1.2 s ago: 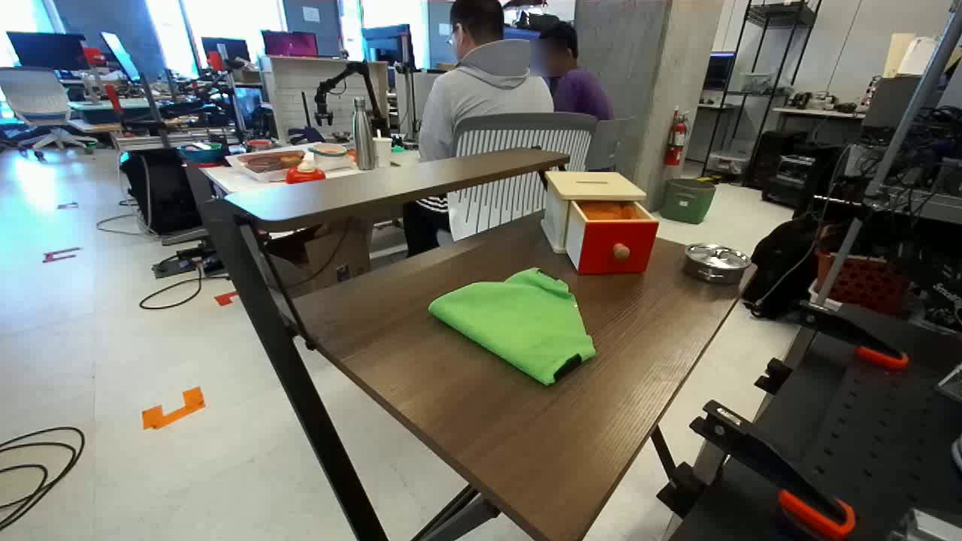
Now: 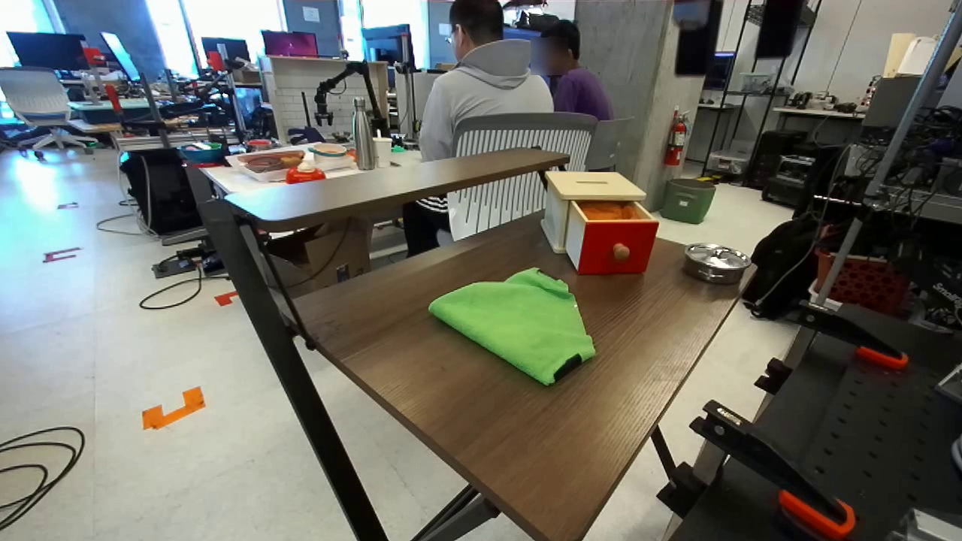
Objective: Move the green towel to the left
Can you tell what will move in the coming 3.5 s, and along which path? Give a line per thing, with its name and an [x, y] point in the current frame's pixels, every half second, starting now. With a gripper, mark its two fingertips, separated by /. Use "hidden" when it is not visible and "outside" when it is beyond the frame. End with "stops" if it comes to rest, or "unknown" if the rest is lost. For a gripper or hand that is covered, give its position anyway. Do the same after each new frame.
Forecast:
green towel: [519, 322] [519, 322] [519, 322] [519, 322] [519, 322] [519, 322] [493, 328] [450, 336]
gripper: [771, 52]/[701, 67] [611, 191]/[539, 197] [559, 249]/[493, 253] [559, 280]/[496, 289] [566, 295]/[504, 308] [560, 307]/[500, 321] [537, 314]/[477, 331] [491, 318]/[428, 338]

